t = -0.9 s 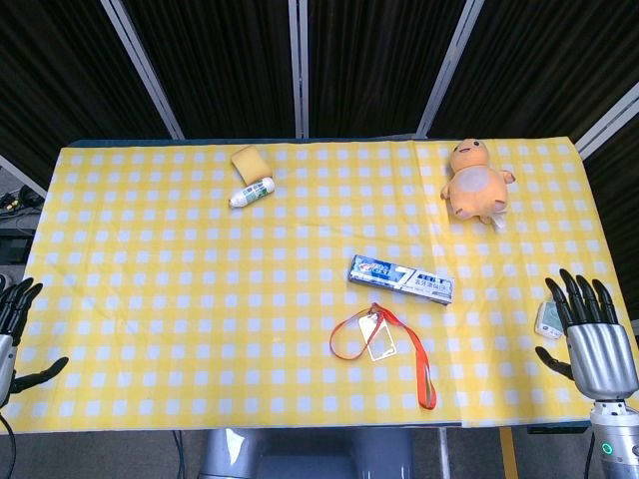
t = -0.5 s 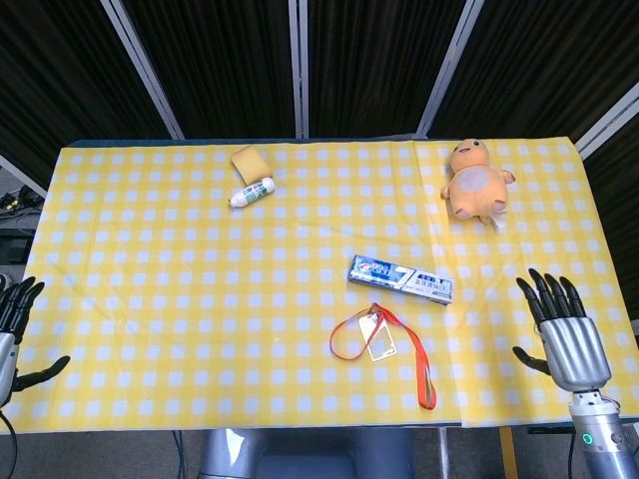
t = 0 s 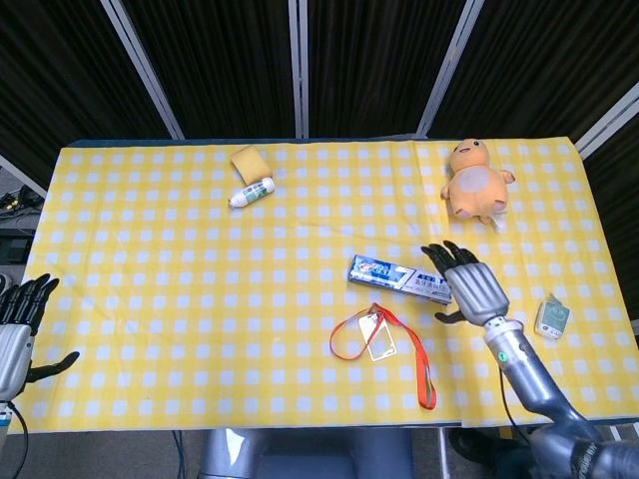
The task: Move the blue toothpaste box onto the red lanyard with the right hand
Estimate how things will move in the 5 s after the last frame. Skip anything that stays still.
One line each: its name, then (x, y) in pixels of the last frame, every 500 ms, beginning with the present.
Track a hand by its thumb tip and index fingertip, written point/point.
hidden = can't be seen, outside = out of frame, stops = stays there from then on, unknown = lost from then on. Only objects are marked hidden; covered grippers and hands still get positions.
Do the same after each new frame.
blue toothpaste box: (400, 279) (400, 279) (400, 279) (396, 276) (377, 262) (361, 235) (367, 206) (377, 199) (392, 211) (418, 280) (408, 311)
blue and white toothpaste tube: hidden hidden hidden hidden hidden hidden (368, 233) (372, 248) (375, 239) stops
right robot hand: (435, 315)/(421, 247) (386, 299)/(373, 242) (386, 293)/(377, 247) (381, 287)/(374, 249) (365, 274)/(360, 237) (357, 244)/(359, 207) (369, 214)/(377, 180) (377, 212)/(383, 176) (382, 230)/(375, 191) (407, 297)/(392, 263) (423, 338)/(392, 278)

